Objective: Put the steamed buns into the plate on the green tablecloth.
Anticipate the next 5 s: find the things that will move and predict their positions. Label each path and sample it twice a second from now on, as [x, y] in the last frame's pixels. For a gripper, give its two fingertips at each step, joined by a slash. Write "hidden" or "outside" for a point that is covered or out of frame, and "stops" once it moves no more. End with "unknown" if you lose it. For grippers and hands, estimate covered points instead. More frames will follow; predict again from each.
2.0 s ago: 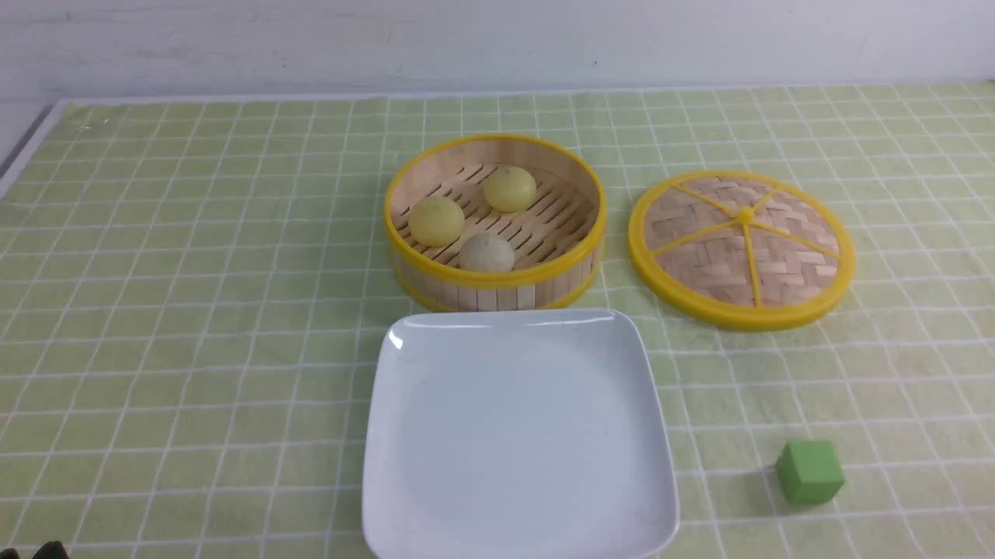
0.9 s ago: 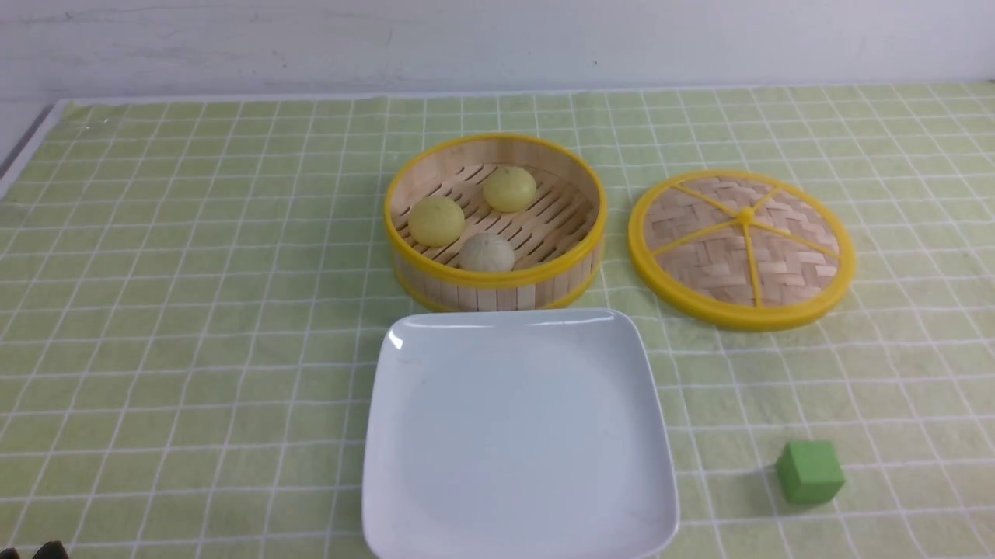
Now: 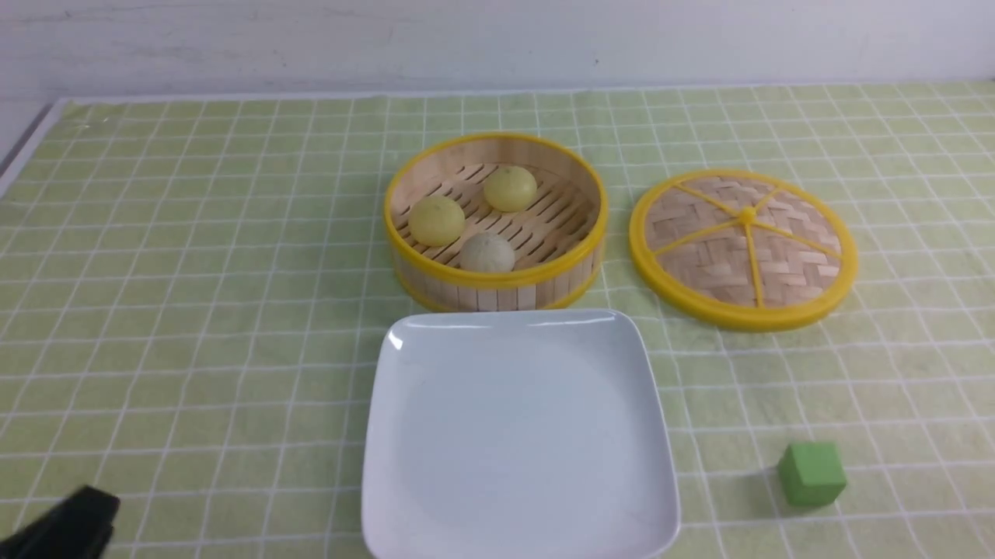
white steamed bun: [487, 256] [487, 256] [487, 256] [487, 256] [487, 256] [488, 236] [474, 302] [456, 391] [461, 395] stops
robot's left gripper: [90, 530]/[94, 505] [141, 552]/[141, 552] [266, 362]/[271, 361] [445, 235]/[478, 232] [472, 234]/[512, 233] [493, 237]/[497, 237] [436, 183]/[440, 183] [434, 369]/[477, 372] [436, 209]/[450, 207] [418, 203]/[459, 200] [429, 215]/[434, 215]
robot's right gripper: outside outside [859, 490]/[862, 490] [914, 460]/[919, 458] [913, 443]/[920, 441] [910, 426]/[919, 424] [898, 335]/[910, 333] [898, 339]/[912, 336] [897, 342]/[913, 338] [895, 340]/[913, 336] [887, 350]/[908, 346]

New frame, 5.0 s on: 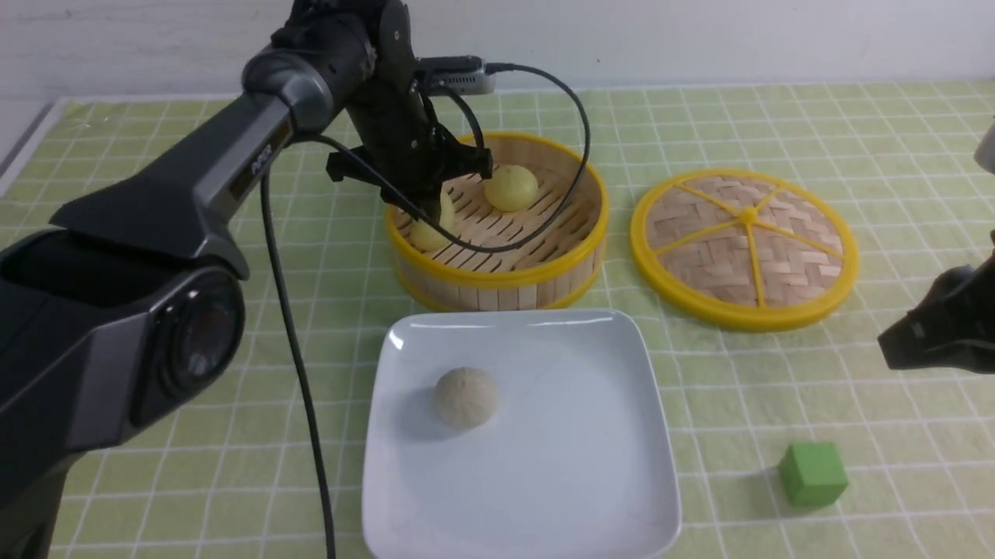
yellow steamed bun: [432, 220] [390, 151] [433, 333] [466, 480] stops
yellow steamed bun: [510, 188] [510, 188] [510, 188] [510, 188] [510, 188] [510, 188] [508, 190] [507, 192] [546, 244] [595, 307] [549, 393]
robot's left gripper: [429, 215]/[434, 215] [385, 149]/[388, 149] [427, 467]/[466, 475] [436, 387]/[511, 396] [305, 200]/[306, 200] [253, 204]/[255, 203] [263, 211]/[265, 211] stops
robot's right gripper: [887, 350]/[908, 346] [885, 350]/[908, 345] [881, 341]/[906, 336] [878, 344]/[905, 339] [779, 321]/[779, 321] [574, 202]/[595, 194] [506, 191]/[536, 180] [512, 210]/[525, 201] [566, 182]/[567, 181] [668, 187]/[670, 186] [551, 397]/[554, 393]

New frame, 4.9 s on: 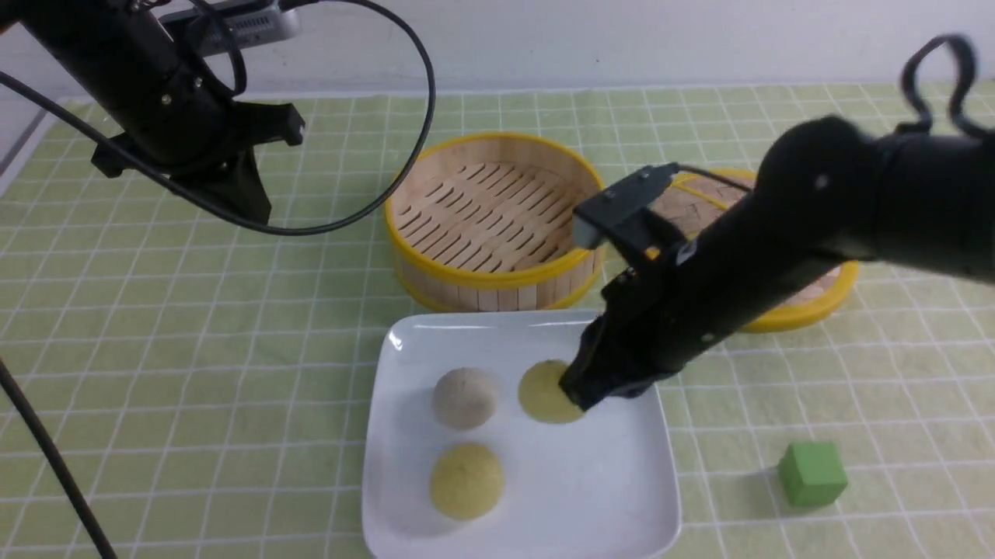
yellow steamed bun: [550, 391] [545, 399] [539, 407] stops
robot's left gripper: [260, 216]/[262, 215] [260, 216]/[262, 215] [264, 215]/[266, 215] [263, 215]/[268, 215] [263, 215]/[268, 215] [263, 215]/[268, 215] [261, 216]/[266, 215] [244, 218]/[250, 217] [208, 219]/[216, 219] [131, 118]/[141, 118] [4, 263]/[10, 263]
robot's right gripper: [571, 389]/[573, 386] [534, 428]/[563, 402] [785, 304]/[822, 271] outside [990, 387]/[990, 387] [934, 490]/[935, 490] [924, 502]/[925, 501] [924, 505]/[926, 502] outside outside outside

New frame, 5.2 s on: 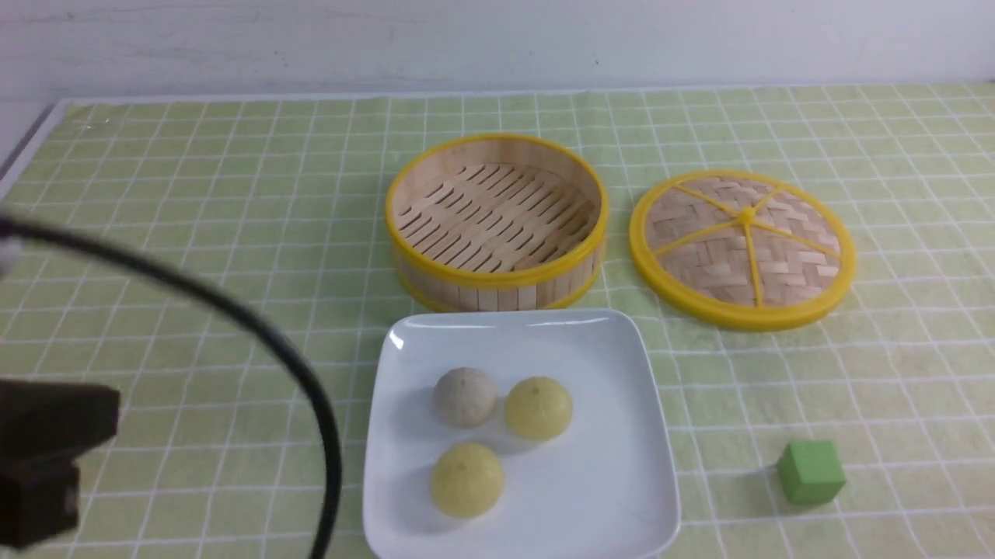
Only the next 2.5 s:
robot's left gripper: [92, 406]/[93, 406] [161, 487]/[161, 487] [92, 507]/[93, 507] outside stops

